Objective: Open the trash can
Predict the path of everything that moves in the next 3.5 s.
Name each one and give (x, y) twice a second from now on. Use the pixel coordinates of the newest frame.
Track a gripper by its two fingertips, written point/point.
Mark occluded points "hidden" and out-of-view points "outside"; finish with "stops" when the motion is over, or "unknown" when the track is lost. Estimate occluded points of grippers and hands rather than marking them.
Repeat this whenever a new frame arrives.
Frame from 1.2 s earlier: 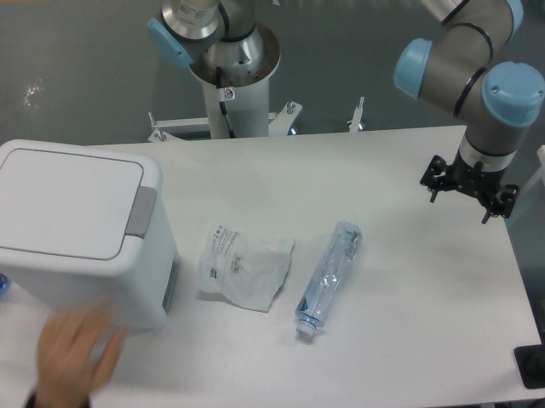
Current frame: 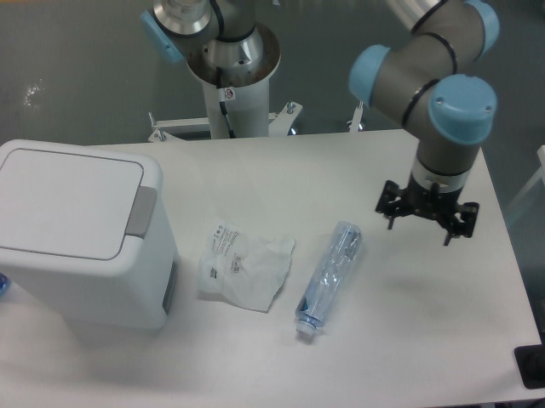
white trash can lid: (66, 204) (66, 204) (66, 204) (66, 204) (66, 204) (61, 201) (35, 188) (9, 175)
black two-finger gripper: (389, 229)/(445, 246) (323, 240)/(383, 253) (244, 250)/(309, 261) (188, 233)/(255, 245) (158, 213)/(227, 228) (149, 223)/(218, 237) (162, 225)/(232, 238) (175, 227)/(246, 239)

